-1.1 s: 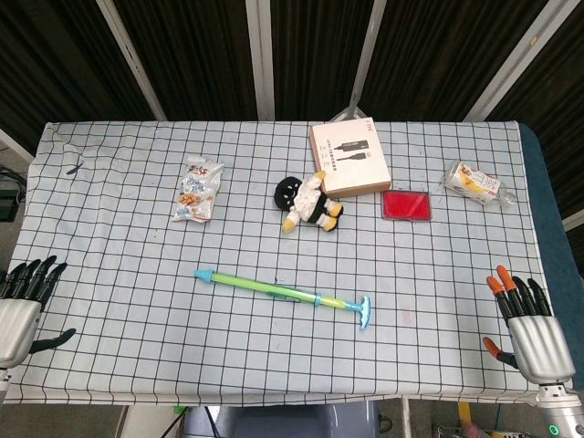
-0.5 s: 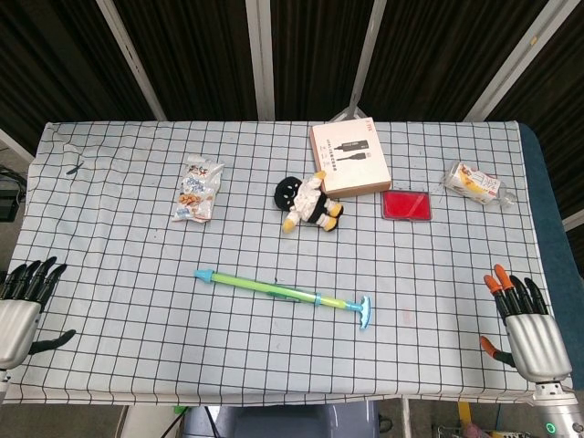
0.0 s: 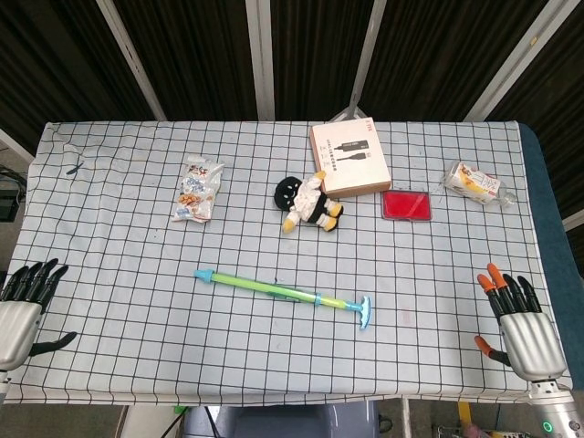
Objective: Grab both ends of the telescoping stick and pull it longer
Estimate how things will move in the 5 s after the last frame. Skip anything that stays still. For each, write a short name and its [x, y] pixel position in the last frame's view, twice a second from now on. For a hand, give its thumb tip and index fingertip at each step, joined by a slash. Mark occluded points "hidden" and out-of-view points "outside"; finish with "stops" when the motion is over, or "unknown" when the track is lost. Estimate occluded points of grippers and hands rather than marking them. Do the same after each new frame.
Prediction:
green and blue telescoping stick: [282, 292] [282, 292] [282, 292] [282, 292] [282, 292] [282, 292] [283, 292] [286, 291] [290, 291] stops
left robot hand: [76, 333]/[68, 266] [76, 333]/[67, 266] [76, 334]/[69, 266] [76, 333]/[68, 266] [76, 332]/[66, 266] [76, 332]/[66, 266] [76, 332]/[66, 266] [78, 332]/[68, 265] [87, 326]/[82, 264] [124, 306]/[130, 263] [179, 299]/[185, 267]
right robot hand: [476, 338]/[480, 276] [437, 335]/[433, 291] [387, 332]/[382, 296] [353, 329]/[346, 295] [341, 322]/[336, 292] [345, 315]/[343, 295] [351, 312]/[350, 295] [359, 309]/[358, 295] [363, 307]/[363, 293] [366, 306]/[366, 294] [368, 306]/[368, 294]

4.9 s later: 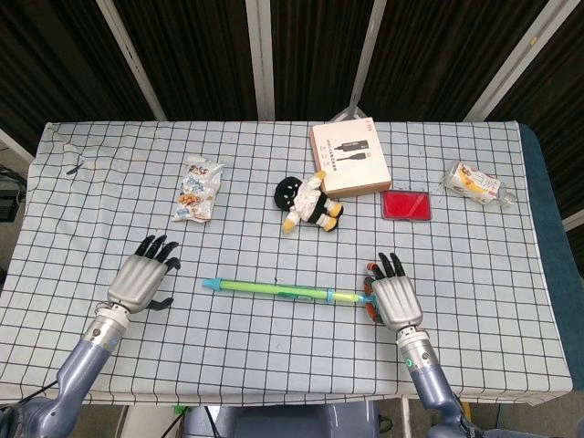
green and blue telescoping stick: [294, 292] [294, 292] [294, 292] [294, 294] [294, 292] [293, 289] [291, 285] [291, 280] [290, 276] [295, 275] [297, 286]
left robot hand: [172, 299]/[179, 266] [203, 296]/[207, 270] [221, 297]/[224, 273] [224, 295]/[227, 277] [224, 294]/[224, 280] [217, 292]/[216, 278] [200, 290]/[199, 275] [182, 287]/[180, 272] [168, 283]/[166, 267] [168, 282]/[166, 266] [171, 300]/[179, 260]
right robot hand: [368, 306]/[368, 294] [368, 306]/[368, 294] [369, 306]/[369, 294] [368, 307]/[368, 295] [370, 305]/[369, 293] [376, 301]/[375, 288] [390, 296]/[390, 283] [408, 288]/[409, 276] [422, 285]/[422, 272] [431, 284]/[432, 272] [443, 284]/[439, 243]

